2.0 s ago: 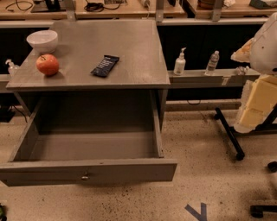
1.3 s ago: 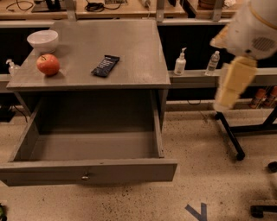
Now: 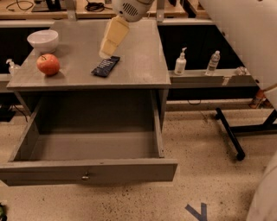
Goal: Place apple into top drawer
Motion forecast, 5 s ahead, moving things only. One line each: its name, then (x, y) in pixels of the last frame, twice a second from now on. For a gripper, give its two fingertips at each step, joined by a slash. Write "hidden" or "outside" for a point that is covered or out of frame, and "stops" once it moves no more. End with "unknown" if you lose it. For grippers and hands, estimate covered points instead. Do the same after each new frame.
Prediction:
robot gripper with yellow fingers: (104, 57)/(114, 14) (94, 55)/(104, 11) (62, 50)/(74, 3) (43, 54)/(59, 3) (24, 57)/(44, 3) (13, 60)/(35, 5) (15, 63)/(40, 9) (31, 80)/(51, 32) (32, 84)/(52, 38) (34, 88)/(52, 45) (31, 87)/(49, 47)

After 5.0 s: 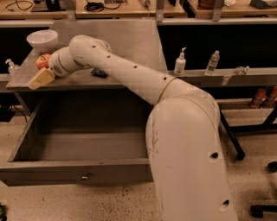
red apple: (47, 64) (40, 67) (38, 68) (26, 63) (30, 47) (50, 39) (79, 47) (73, 56) (76, 88) (80, 121) (80, 138)
robot gripper with yellow fingers: (31, 87)/(49, 47) (32, 82)/(39, 58) (33, 80)/(38, 61) (23, 76)/(27, 56) (27, 63)/(28, 41) (47, 57)/(45, 33) (74, 66)/(73, 41) (69, 74)/(68, 49) (69, 104)/(71, 82) (72, 135)/(76, 114) (72, 152)/(77, 131)

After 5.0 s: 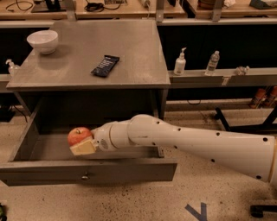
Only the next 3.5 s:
red apple: (80, 138) (83, 135) (91, 129) (96, 130) (97, 135) stops
robot gripper with yellow fingers: (72, 152)/(77, 131) (76, 148)/(80, 128) (86, 142)/(87, 123) (93, 143)/(92, 125) (94, 147)/(93, 130) (94, 149)/(93, 129) (94, 154)/(95, 126) (93, 153)/(95, 127)

